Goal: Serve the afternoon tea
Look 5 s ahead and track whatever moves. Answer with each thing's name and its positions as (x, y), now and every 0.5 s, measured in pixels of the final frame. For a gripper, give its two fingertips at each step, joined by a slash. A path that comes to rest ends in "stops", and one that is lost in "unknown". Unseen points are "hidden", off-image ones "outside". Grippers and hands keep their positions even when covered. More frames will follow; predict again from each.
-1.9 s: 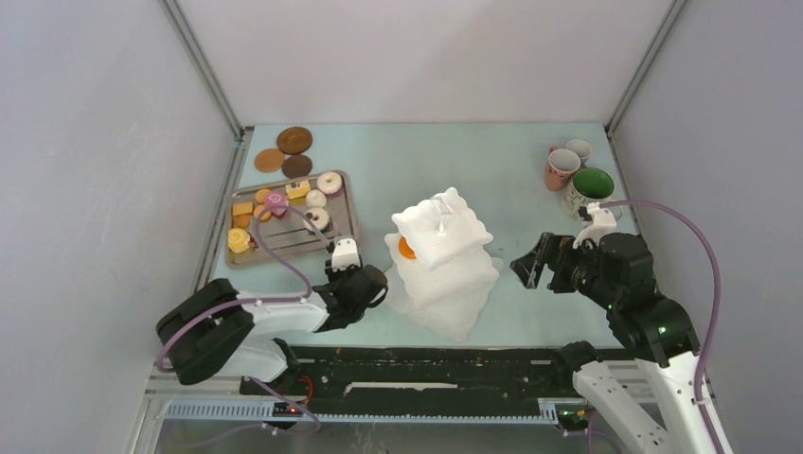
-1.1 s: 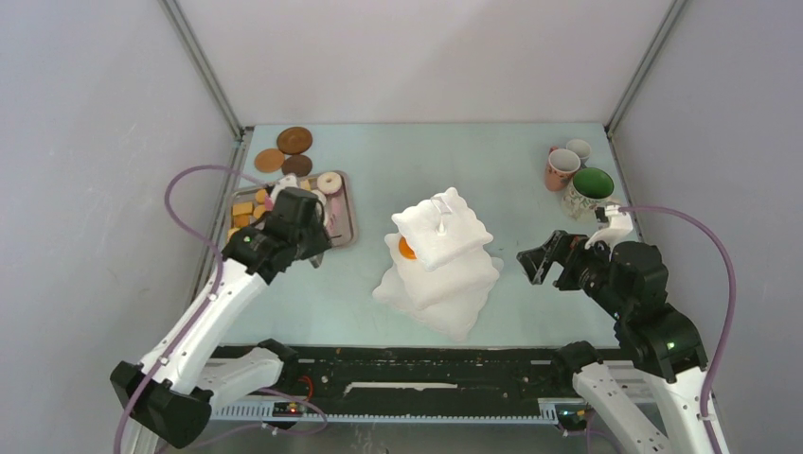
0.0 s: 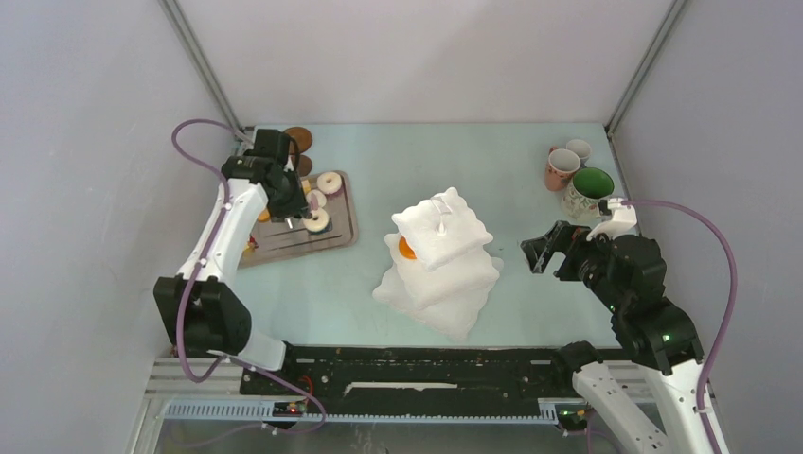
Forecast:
pink-tipped tongs: (300, 207) (300, 209) (301, 213) (303, 216) (306, 216) (308, 217) stops
robot's left gripper: (292, 220)/(304, 216) (290, 222)/(303, 219) (292, 224)/(305, 221) (296, 226)/(308, 223) (299, 226)/(313, 222) (301, 226)/(316, 224) (299, 234)/(314, 232) (298, 232)/(313, 230) (299, 231)/(314, 228) stops

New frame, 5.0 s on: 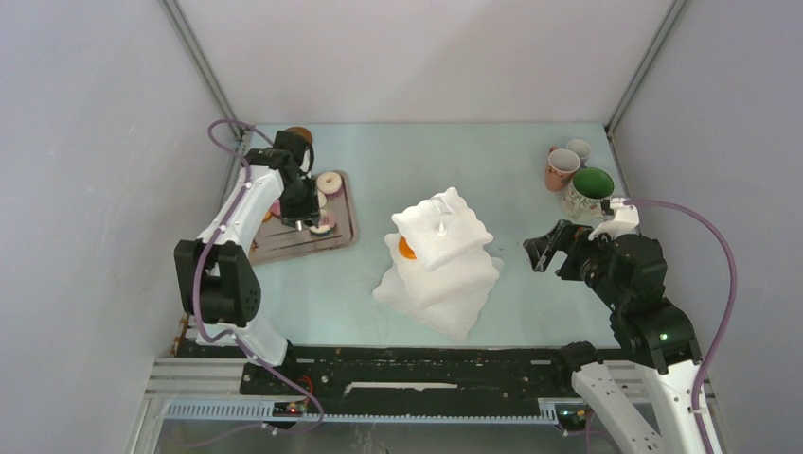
pink-tipped tongs: (311, 221) (312, 227) (317, 237) (343, 277) (372, 276) (391, 276) (398, 277) (368, 291) (331, 309) (333, 305) (337, 300)
chocolate-topped cream donut: (320, 223) (326, 215) (336, 213) (376, 255) (404, 257) (419, 263) (425, 268) (427, 273) stops
robot's left gripper: (303, 228)/(316, 226) (299, 224)/(306, 223) (310, 246)/(318, 247) (330, 289)/(337, 291) (362, 285)/(369, 288) (381, 283)/(388, 286) (380, 278)/(395, 286) (377, 273)/(393, 283) (331, 286)/(362, 285) (321, 304)/(343, 289) (327, 303)/(355, 280)

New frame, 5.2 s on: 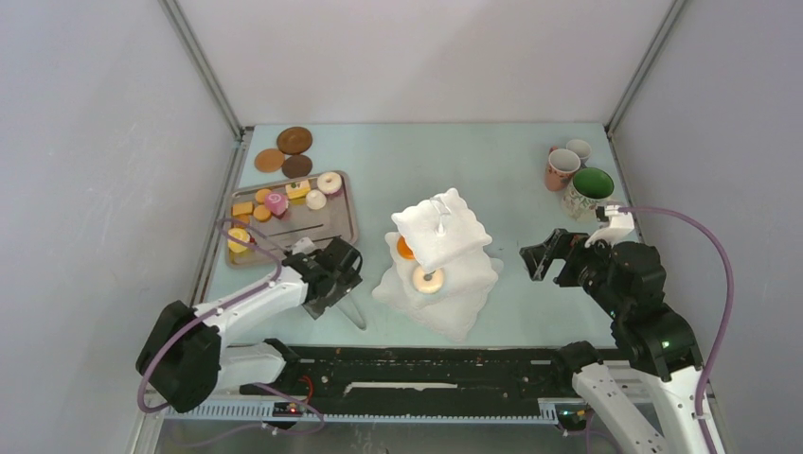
chocolate-topped cream donut: (428, 280) (428, 280) (428, 280) (427, 280) (425, 280) (417, 283) (415, 281) (415, 277) (423, 253) (426, 239) (423, 235)
white tiered cake stand: (439, 263) (439, 263) (439, 263) (439, 264) (438, 265) (434, 274) (434, 275) (435, 272) (446, 250) (448, 238) (444, 237)
robot's left gripper: (323, 306)/(351, 283) (324, 296)/(345, 275) (328, 290)/(349, 274) (332, 291)/(361, 277) (330, 304)/(359, 290) (332, 302)/(362, 288) (337, 298)/(366, 284) (335, 300)/(365, 286) (335, 299)/(365, 285) (328, 299)/(356, 281) (333, 290)/(353, 280)
robot's right gripper: (522, 248)/(558, 249) (520, 253)/(556, 253) (496, 263)/(524, 265) (493, 272)/(506, 276) (484, 279)/(486, 279) (473, 298)/(478, 300) (477, 275)/(483, 279) (472, 271)/(472, 271) (481, 252)/(481, 252) (481, 242)/(483, 244) (486, 249)/(502, 258)

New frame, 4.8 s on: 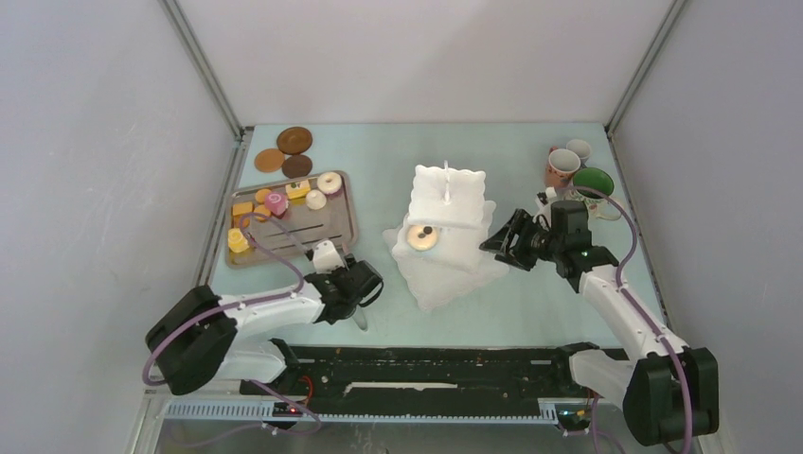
pink-tipped tongs: (346, 291) (346, 292) (336, 276) (340, 255) (342, 254) (344, 255) (345, 258) (343, 260) (333, 253) (312, 233) (302, 209)
robot's left gripper: (330, 294)/(355, 281) (337, 288)/(353, 281) (326, 270)/(342, 265) (329, 247)/(349, 245) (328, 251)/(352, 246) (321, 266)/(352, 258) (325, 264)/(352, 253) (330, 261)/(344, 254) (331, 261)/(341, 257) (311, 240)/(322, 235) (303, 218)/(314, 212)
robot's right gripper: (482, 245)/(495, 255) (489, 258)/(505, 266) (491, 259)/(507, 266) (494, 266)/(510, 272) (491, 272)/(507, 278) (490, 275)/(506, 280) (493, 281)/(509, 286) (492, 282)/(508, 286) (494, 278)/(510, 282) (499, 269)/(516, 273) (501, 254)/(518, 258)

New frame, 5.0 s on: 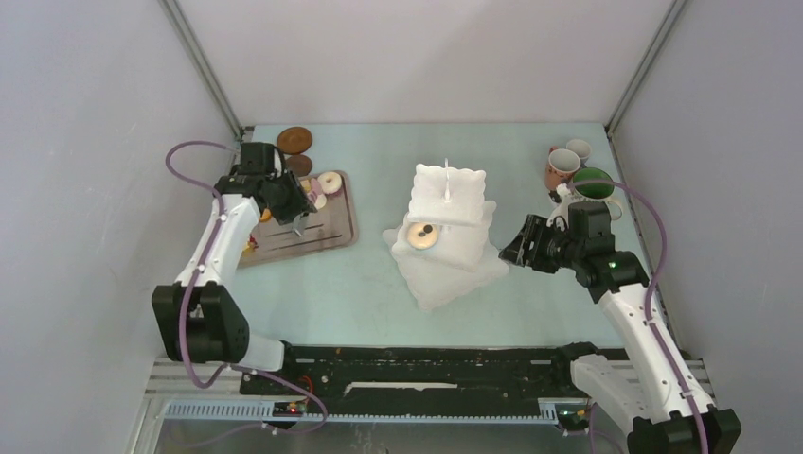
pink-tipped tongs: (302, 207) (310, 195) (311, 187) (325, 203) (352, 208) (354, 202) (354, 202) (354, 202) (354, 201) (352, 201) (344, 197)
robot's left gripper: (303, 217)/(314, 210) (311, 205)/(321, 194) (305, 188)/(318, 179) (306, 186)/(323, 180) (308, 206)/(332, 199) (326, 202)/(357, 200) (330, 200)/(359, 205) (335, 204)/(362, 207) (341, 210)/(360, 212) (347, 207)/(357, 208) (342, 197)/(353, 198)

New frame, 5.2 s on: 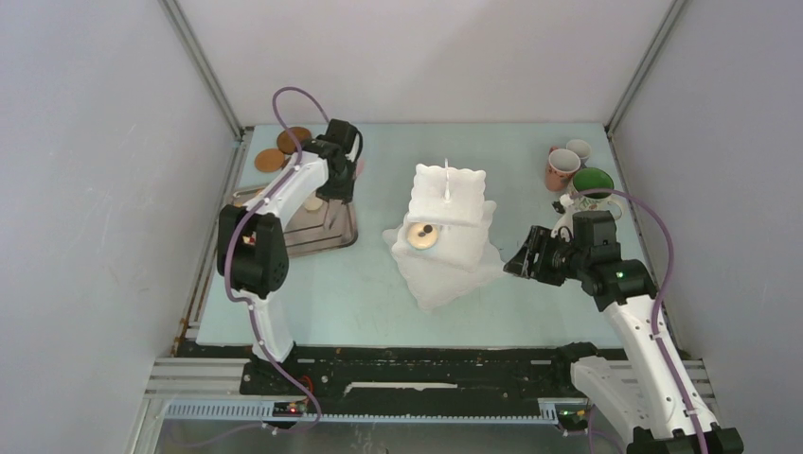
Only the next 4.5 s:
pink-tipped tongs: (341, 196) (326, 197) (324, 195) (323, 192) (322, 195) (321, 196) (322, 196) (322, 203) (318, 223) (321, 246)
pale frosted donut: hidden (329, 183) hidden hidden hidden hidden hidden hidden hidden (339, 209)
robot's left gripper: (331, 200)/(343, 202) (312, 204)/(327, 205) (314, 201)/(327, 202) (315, 200)/(328, 200) (313, 204)/(327, 203) (310, 205)/(325, 204) (313, 207)/(326, 206) (314, 205)/(323, 205) (303, 214)/(312, 213) (311, 254)/(321, 254)

